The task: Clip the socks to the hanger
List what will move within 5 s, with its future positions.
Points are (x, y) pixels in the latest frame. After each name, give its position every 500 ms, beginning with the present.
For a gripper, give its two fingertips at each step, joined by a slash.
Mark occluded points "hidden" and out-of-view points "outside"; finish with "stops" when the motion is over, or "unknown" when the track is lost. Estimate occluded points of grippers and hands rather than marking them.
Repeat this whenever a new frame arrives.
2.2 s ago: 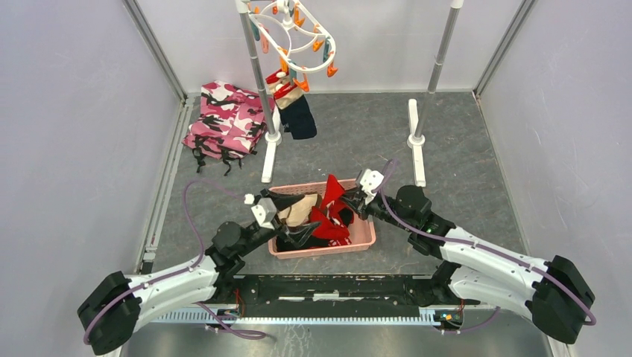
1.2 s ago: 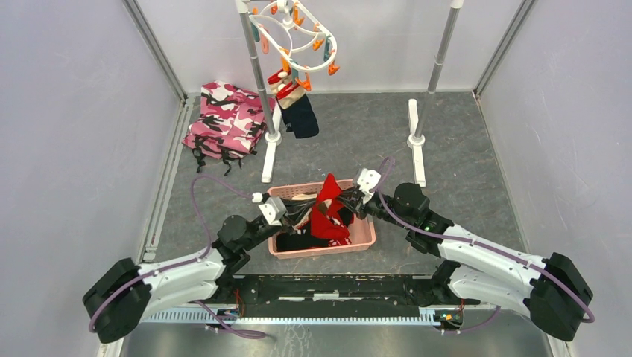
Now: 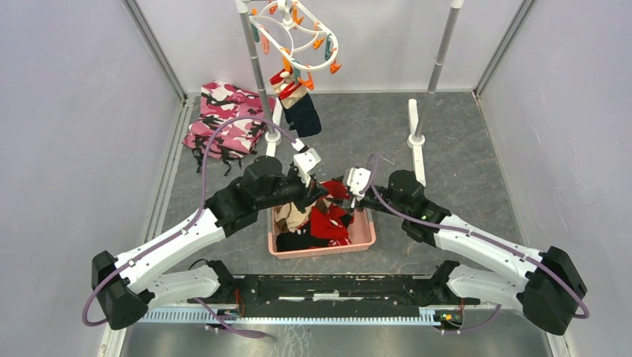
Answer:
red sock: (334, 197) (334, 200) (329, 198) (326, 202) (324, 207) (322, 206) (324, 201) (328, 198) (329, 196) (324, 187) (315, 172)
robot's left gripper: (328, 192)/(328, 192) (317, 185)/(326, 196) (296, 192)/(312, 218) (304, 187)/(318, 212) (309, 194)/(314, 203) (312, 192)/(312, 192) (316, 182)/(316, 182) (317, 182)/(317, 182) (317, 181)/(317, 181) (310, 170)/(310, 170) (300, 153)/(300, 153)
robot's right gripper: (326, 198)/(331, 180) (327, 191)/(327, 191) (326, 188)/(326, 188) (320, 193)/(320, 193) (319, 196)/(319, 196) (321, 200)/(325, 183) (326, 190)/(331, 175) (327, 182)/(328, 177) (328, 178)/(328, 178) (326, 179)/(334, 159) (316, 134)/(334, 107)

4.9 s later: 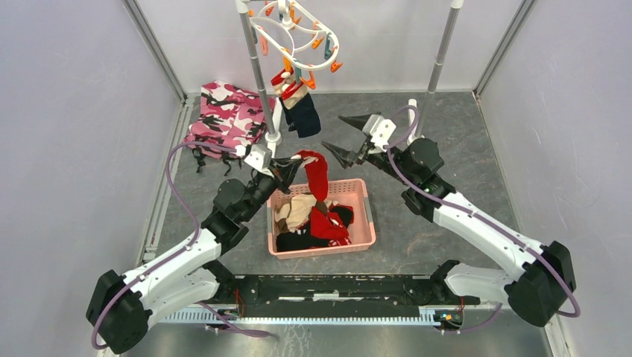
red sock: (316, 175) (313, 167) (312, 166) (312, 166) (312, 165) (312, 163) (315, 151) (319, 128) (316, 125) stops
robot's left gripper: (302, 156)/(302, 156) (298, 150)/(298, 150) (296, 149)/(296, 149) (297, 149)/(297, 149) (296, 147)/(296, 147) (297, 147)/(297, 147) (300, 130)/(300, 130) (304, 108)/(304, 108) (301, 102)/(301, 102) stops
robot's right gripper: (322, 141)/(338, 117) (303, 116)/(322, 90) (302, 92)/(319, 75) (297, 86)/(314, 69) (294, 80)/(309, 66) (302, 73)/(306, 70) (297, 70)/(300, 67) (295, 73)/(298, 70) stops

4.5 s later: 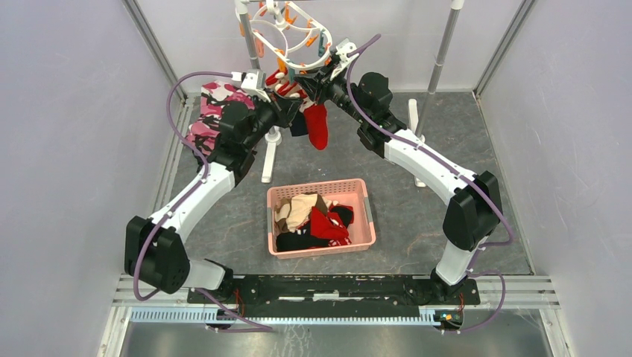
red sock: (315, 121) (316, 121) (317, 121) (317, 119) (313, 117) (302, 118) (288, 117) (285, 118) (290, 117) stops
red sock: (329, 226) (329, 226) (329, 226) (329, 226) (329, 226) (329, 226) (329, 226) (329, 225) (329, 223) (329, 212) (328, 194)
navy socks with red and beige cuffs: (291, 106) (291, 106) (291, 106) (289, 104) (286, 108) (281, 105) stops
robot's left gripper: (301, 99)/(301, 99) (304, 100)/(304, 100) (303, 99)/(303, 99) (302, 96)/(302, 96) (299, 95)/(300, 95) (283, 107)/(300, 109) (272, 151)/(290, 158) (279, 179)/(292, 184) (280, 183)/(293, 186) (283, 182)/(293, 187) (289, 174)/(298, 188)
robot's right gripper: (295, 75)/(299, 72) (296, 75)/(300, 72) (297, 75)/(301, 72) (290, 84)/(306, 69) (310, 106)/(333, 83) (329, 146)/(350, 122) (333, 188)/(345, 162) (328, 218)/(336, 199) (334, 216)/(334, 216) (330, 184)/(330, 184) (325, 168)/(325, 168)

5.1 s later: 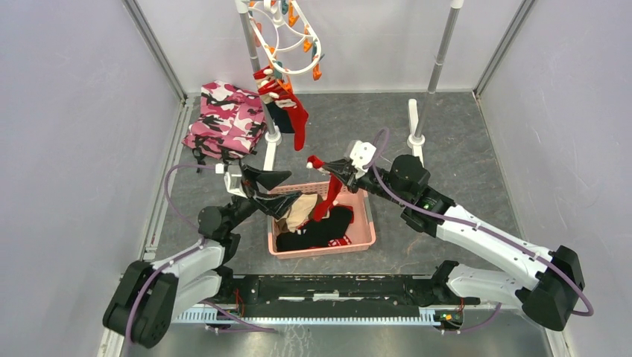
robot's left gripper: (291, 172)/(301, 189) (301, 163)/(311, 185) (306, 165)/(308, 170) (305, 163)/(305, 163) (311, 166)/(311, 166) (311, 166)/(311, 167) (305, 161)/(315, 181) (304, 155)/(313, 172) (310, 154)/(314, 162) (312, 156)/(317, 168) (315, 161)/(315, 161)
robot's right gripper: (322, 164)/(322, 164) (313, 164)/(313, 164) (311, 165)/(311, 165) (316, 166)/(323, 149) (314, 172)/(319, 151) (314, 165)/(315, 164) (320, 160)/(320, 160) stops

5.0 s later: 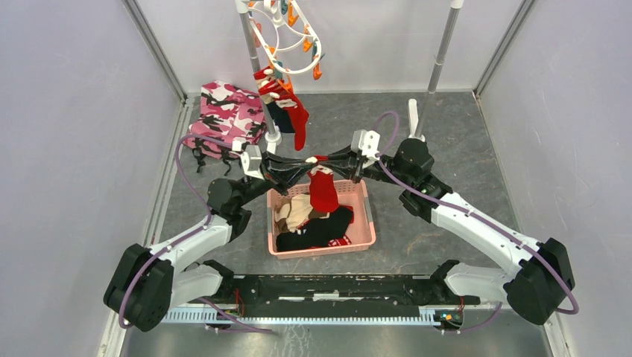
red sock: (323, 185) (315, 185) (310, 183) (309, 183) (309, 183) (309, 182) (309, 182) (309, 182) (309, 181) (311, 170) (310, 150)
robot's left gripper: (315, 161)/(315, 161) (309, 161)/(309, 161) (308, 162)/(308, 162) (307, 162)/(307, 162) (307, 162)/(307, 162) (307, 161)/(307, 161) (307, 161)/(307, 161) (307, 160)/(307, 160) (307, 160)/(307, 160) (307, 151)/(307, 151) (309, 124)/(309, 124)
robot's right gripper: (320, 161)/(321, 157) (329, 135)/(341, 106) (323, 89)/(332, 61) (319, 76)/(323, 59) (319, 78)/(323, 62) (316, 79)/(320, 63) (312, 77)/(316, 61) (310, 76)/(313, 61) (306, 75)/(309, 62) (307, 70)/(307, 68) (307, 73)/(307, 71)

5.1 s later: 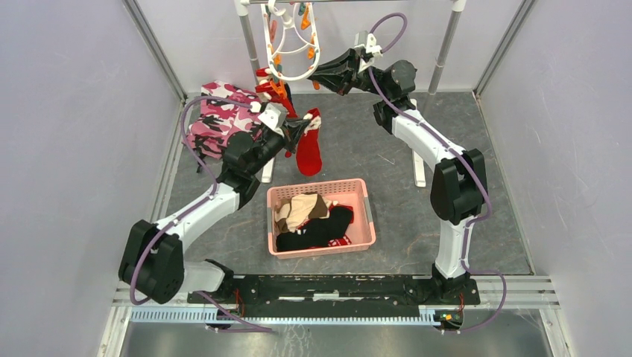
red sock: (287, 121) (288, 121) (289, 121) (289, 121) (289, 121) (289, 120) (289, 119) (289, 118) (289, 116) (300, 117) (308, 112)
red sock: (309, 144) (310, 134) (311, 129) (313, 126) (314, 124) (311, 123) (313, 118) (316, 111) (320, 105) (325, 104) (323, 97)
robot's left gripper: (309, 118)/(309, 118) (307, 105)/(307, 105) (309, 102)/(309, 102) (310, 99)/(310, 99) (309, 95)/(309, 95) (307, 93)/(307, 93) (296, 91)/(296, 91) (287, 93)/(295, 97) (245, 96)/(272, 105) (255, 75)/(274, 72) (258, 69)/(271, 65)
robot's right gripper: (307, 74)/(307, 72) (305, 76)/(305, 74) (304, 76)/(305, 74) (304, 77)/(304, 75) (304, 77)/(304, 75) (305, 94)/(307, 74) (316, 110)/(322, 84) (330, 97)/(342, 74) (328, 83)/(341, 63) (330, 72)/(344, 54) (337, 87)/(350, 72)

